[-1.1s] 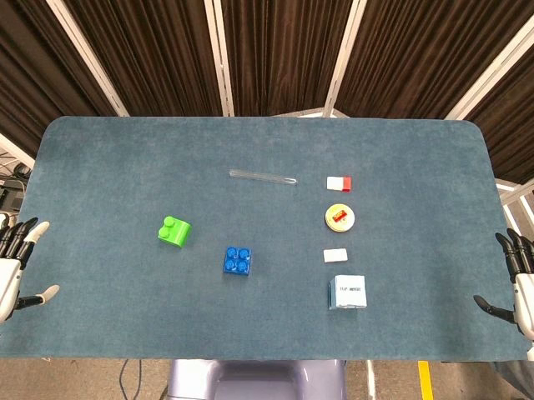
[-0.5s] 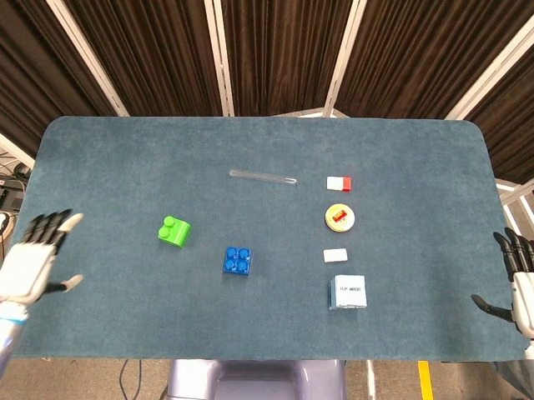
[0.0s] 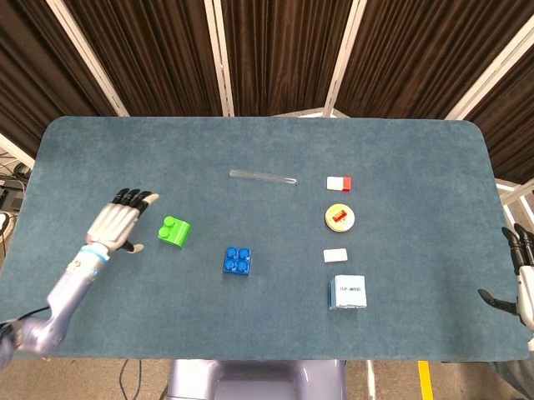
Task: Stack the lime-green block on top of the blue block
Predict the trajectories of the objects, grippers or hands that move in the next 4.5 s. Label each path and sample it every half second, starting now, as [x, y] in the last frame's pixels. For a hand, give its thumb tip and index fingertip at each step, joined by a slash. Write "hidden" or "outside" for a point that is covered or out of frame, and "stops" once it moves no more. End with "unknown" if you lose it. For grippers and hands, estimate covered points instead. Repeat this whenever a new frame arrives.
lime-green block: [174, 231] [174, 231] [175, 233] [193, 237] [224, 249] [236, 257] stops
left robot hand: [142, 247]/[158, 196] [167, 246]/[184, 204] [180, 250]/[189, 223] [199, 254]/[207, 225] [229, 268]/[239, 238] [241, 275]/[250, 246] [242, 274]/[250, 245] [243, 275]/[251, 246] [242, 275]/[256, 237] [239, 273]/[261, 222]
right robot hand: [479, 290]/[502, 228] [482, 291]/[506, 230] [484, 291]/[507, 229] [482, 291]/[508, 229] [485, 293]/[512, 231] [489, 293]/[518, 232] stops

